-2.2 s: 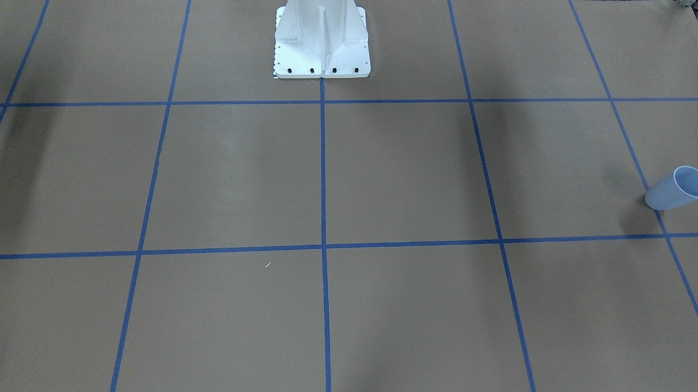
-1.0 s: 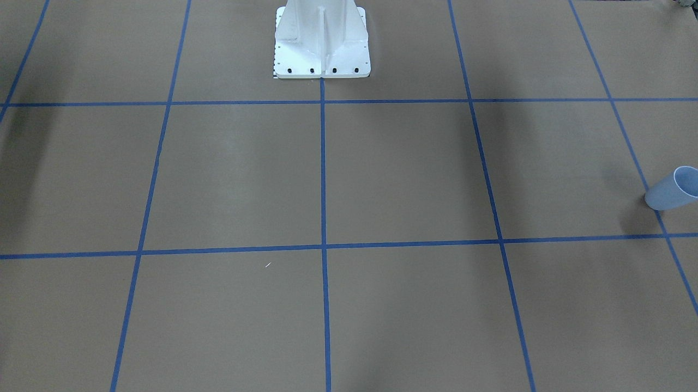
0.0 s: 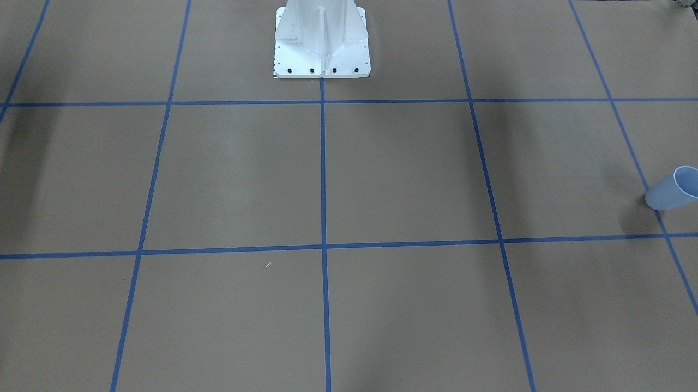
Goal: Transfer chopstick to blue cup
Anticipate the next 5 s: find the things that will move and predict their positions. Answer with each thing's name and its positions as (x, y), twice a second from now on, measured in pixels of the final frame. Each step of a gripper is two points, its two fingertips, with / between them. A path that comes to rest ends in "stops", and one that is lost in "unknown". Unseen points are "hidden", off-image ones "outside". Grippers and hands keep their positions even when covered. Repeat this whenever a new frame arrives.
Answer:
blue cup: (673, 188) (673, 188) (673, 188) (673, 188) (673, 188) (670, 189) (662, 189) (653, 190) (580, 192) (451, 195) (326, 198)
robot's left gripper: outside outside outside outside/(697, 188) outside/(683, 187) outside/(672, 187) (683, 187)/(680, 187) (689, 188)/(687, 188) (596, 191)/(594, 191) (436, 176)/(434, 177) (344, 192)/(342, 193)

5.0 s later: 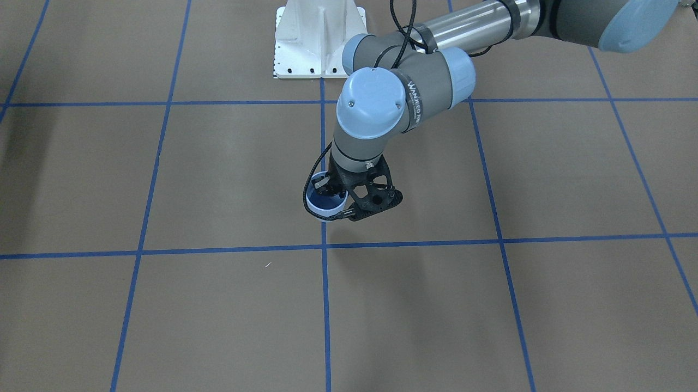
robot's left gripper: (345, 191)/(343, 192) (337, 200)/(335, 201) (339, 207)/(337, 207) (358, 202)/(325, 210) (439, 195)/(393, 202) (463, 189)/(415, 196) (466, 189)/(418, 196) (466, 189)/(418, 196) (467, 190)/(419, 196) (470, 189)/(422, 196) (472, 190)/(424, 196)

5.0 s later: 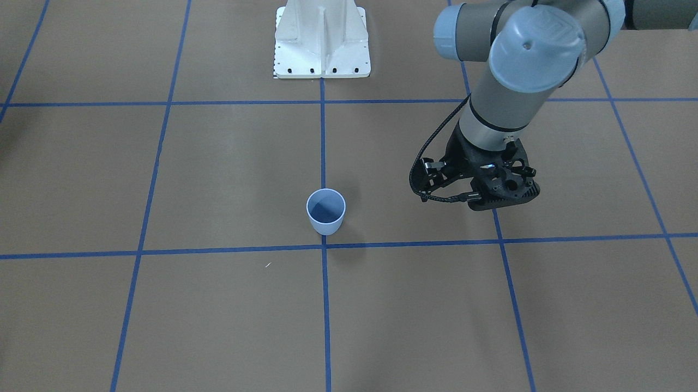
pink chopstick: hidden hidden hidden hidden hidden hidden hidden hidden hidden (270, 183) (295, 192)
robot's left gripper: (472, 190)/(424, 196) (472, 189)/(425, 196) (475, 190)/(428, 197) (475, 190)/(428, 197) (475, 189)/(428, 197) (475, 189)/(428, 196) (488, 189)/(440, 197) (519, 189)/(471, 195) (567, 196)/(517, 200) (604, 198)/(554, 199) (627, 201)/(576, 202)
robot's right gripper: outside outside outside outside outside outside outside outside (167, 185)/(161, 185) (277, 180)/(271, 180) (321, 197)/(316, 197)

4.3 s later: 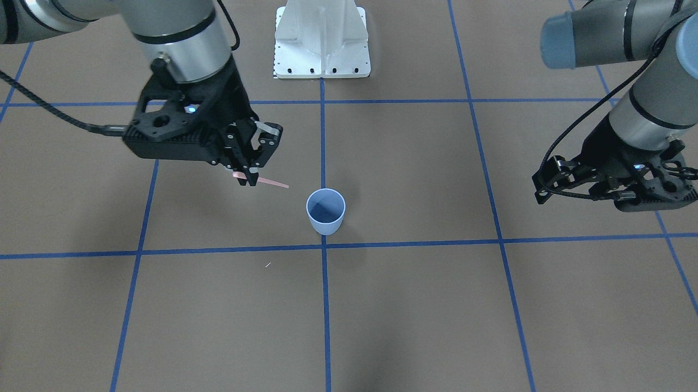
pink chopstick: (260, 180) (285, 188) (309, 197) (321, 201) (320, 200) (320, 210) stops
robot's left gripper: (586, 198)/(536, 200) (622, 200)/(572, 201) (628, 203)/(578, 204) (629, 203)/(579, 205) (629, 204)/(579, 206) (630, 205)/(581, 207) (661, 204)/(610, 206) outside/(675, 198) outside outside outside
robot's right gripper: (243, 177)/(238, 177) (310, 191)/(305, 190) (326, 199)/(321, 198) (321, 200)/(316, 200) (321, 197)/(316, 197) (336, 194)/(299, 193) (227, 197)/(170, 196) outside outside outside outside

